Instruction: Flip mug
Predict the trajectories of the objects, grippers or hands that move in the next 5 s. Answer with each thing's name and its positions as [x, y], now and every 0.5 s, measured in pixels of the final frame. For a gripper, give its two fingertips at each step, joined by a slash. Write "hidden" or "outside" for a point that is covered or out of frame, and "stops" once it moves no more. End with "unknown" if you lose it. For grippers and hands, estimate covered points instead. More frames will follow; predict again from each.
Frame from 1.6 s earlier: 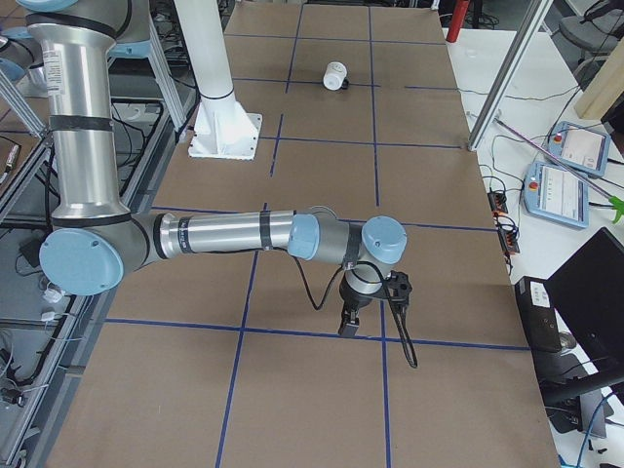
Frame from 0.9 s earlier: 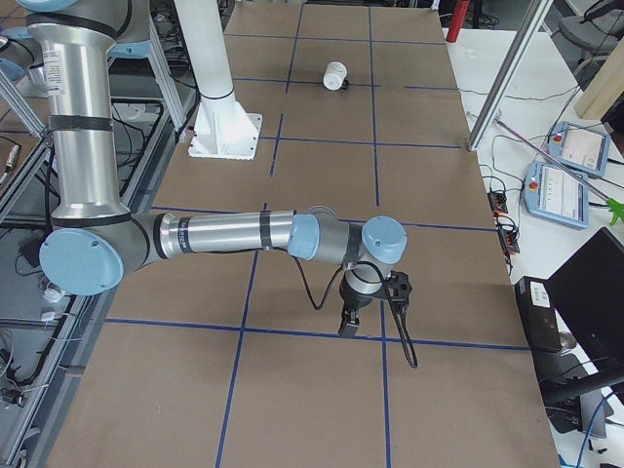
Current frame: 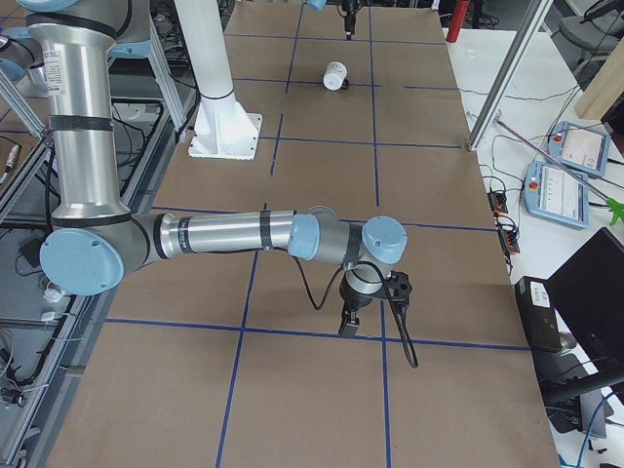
white mug with black handle: [335, 76] [335, 76] [335, 76] [333, 76] [331, 77] [336, 79] [344, 84] [353, 91] [345, 111] [334, 125] [329, 130]
robot's left gripper: [347, 40]/[343, 45] [343, 54]/[341, 55] [339, 60]/[337, 57] [336, 71]/[335, 66] [331, 78]/[330, 75] [330, 79]/[330, 78] [343, 82]/[343, 81] [352, 92]/[353, 92] [350, 114]/[350, 115] [334, 135]/[334, 136] [329, 130]/[335, 136]

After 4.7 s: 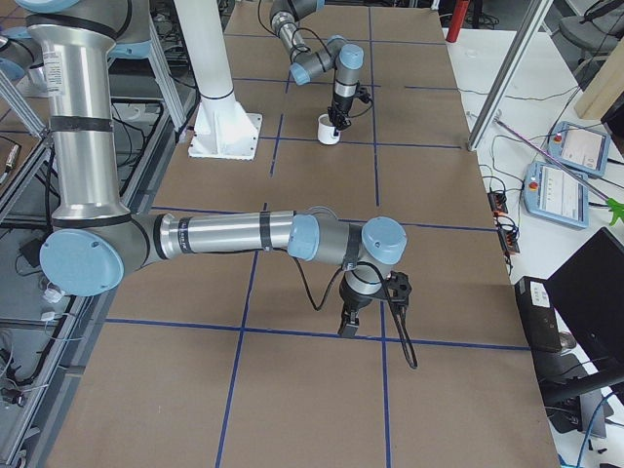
robot's left gripper: [330, 137]/[331, 138] [330, 114]/[340, 124] [347, 63]/[350, 74] [358, 8]/[354, 20] outside outside outside stops

